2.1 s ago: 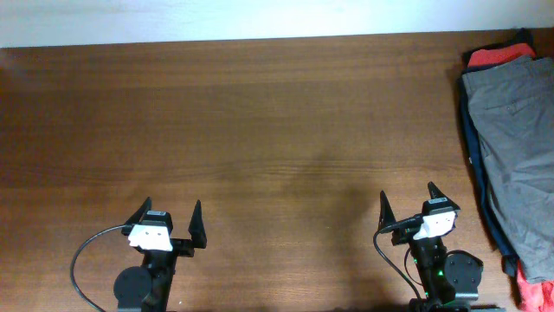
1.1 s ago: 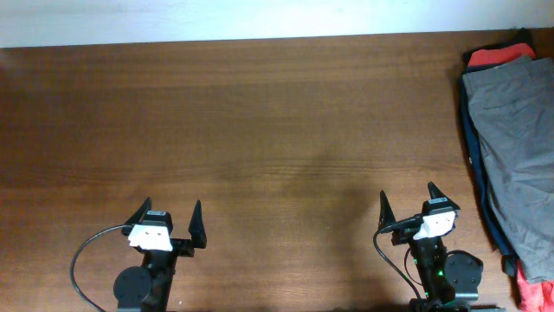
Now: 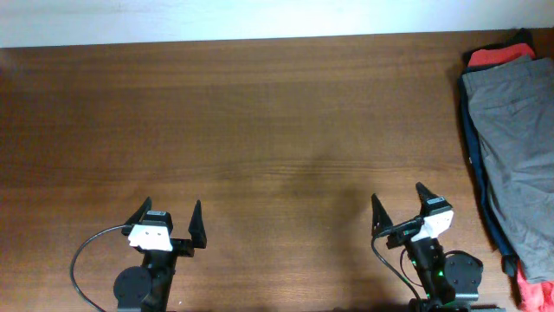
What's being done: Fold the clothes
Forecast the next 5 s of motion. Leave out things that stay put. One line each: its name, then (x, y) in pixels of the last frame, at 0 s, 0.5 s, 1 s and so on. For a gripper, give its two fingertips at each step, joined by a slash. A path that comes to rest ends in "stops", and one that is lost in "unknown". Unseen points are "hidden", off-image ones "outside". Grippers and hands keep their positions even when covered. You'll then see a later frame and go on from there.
gray shorts: (521, 161) (521, 161) (521, 161) (521, 161) (521, 161) (521, 161) (521, 161) (521, 161) (521, 161) (510, 162) (481, 163)
robot's right gripper: (374, 196)/(416, 184) (372, 200)/(410, 176) (403, 147)/(456, 132) (448, 65)/(500, 67) (458, 64)/(504, 66) (464, 86)/(505, 91) (453, 88)/(491, 93) (460, 87)/(487, 90) (476, 88)/(476, 88) (480, 79)/(481, 79) (412, 76)/(412, 76)

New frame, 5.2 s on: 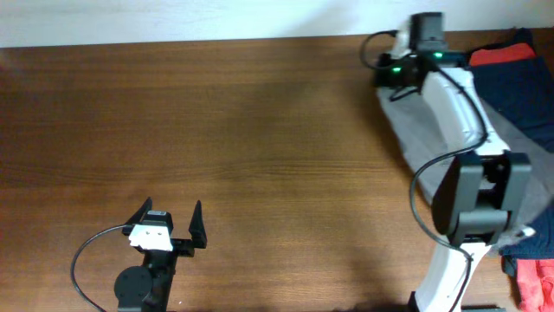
gray shorts: (469, 163) (393, 165) (316, 168) (280, 173) (275, 174) (275, 174) (275, 174) (275, 174) (275, 174) (274, 168) (277, 169)
robot's right gripper: (375, 75)/(376, 75) (279, 101)/(279, 101) (211, 133)/(215, 132) (181, 150)/(204, 143) (273, 119)/(310, 121) (341, 143)/(379, 145) (348, 170)/(371, 170) (352, 160)/(362, 159) (354, 151)/(361, 151) (357, 137)/(357, 137) (356, 136)/(360, 136)

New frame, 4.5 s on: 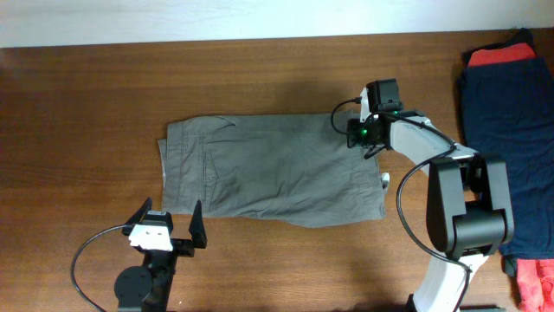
robot's right gripper: (357, 137)/(357, 137) (356, 136)/(360, 136) (358, 141)/(385, 145) (368, 140)/(368, 140) (364, 141)/(364, 141) (362, 137)/(362, 137) (360, 131)/(360, 131) (356, 135)/(369, 137) (381, 103)/(423, 113) (456, 133)/(499, 155) (445, 138)/(484, 160)

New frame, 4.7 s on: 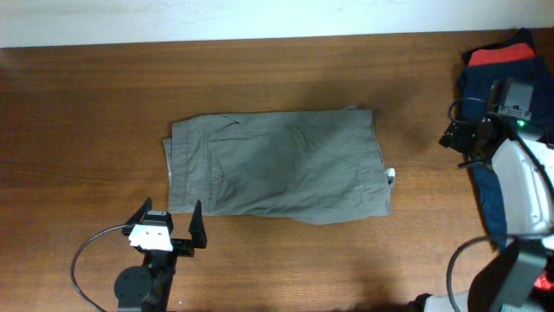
robot's left gripper: (152, 199)/(198, 201) (152, 199)/(198, 201) (152, 198)/(198, 201) (147, 183)/(200, 196) (135, 148)/(188, 155) (130, 126)/(171, 125) (136, 153)/(163, 145) (141, 159)/(166, 150) (148, 165)/(171, 156) (156, 163)/(179, 154) (166, 159)/(192, 154)

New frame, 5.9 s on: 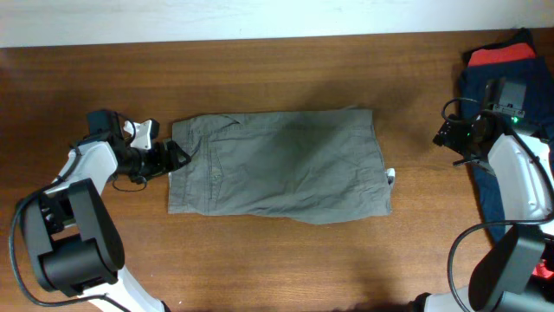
gray shorts: (280, 165) (280, 165) (286, 165) (284, 166) (280, 168) (244, 171) (215, 167) (212, 164) (213, 162) (222, 163) (223, 157)
robot's left gripper: (165, 172)/(191, 162) (170, 176)/(193, 164) (186, 175)/(200, 163) (198, 175)/(198, 175) (190, 176)/(191, 176) (144, 172)/(145, 172) (117, 145)/(118, 144) (115, 131)/(116, 130) (146, 118)/(147, 118) (172, 115)/(172, 114) (176, 108)/(177, 108)

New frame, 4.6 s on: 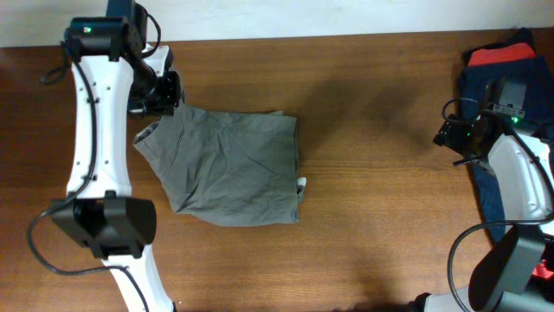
gray shorts: (223, 163) (226, 158) (236, 161) (241, 163) (244, 166) stops
robot's left gripper: (172, 112)/(173, 112) (183, 109)/(184, 108) (197, 110)/(198, 110) (210, 111)/(211, 111) (225, 120)/(226, 120) (235, 119)/(235, 119) (247, 131)/(248, 131) (250, 129)/(252, 129) (251, 135)/(256, 135) (251, 134)/(257, 135) (258, 147)/(258, 147)

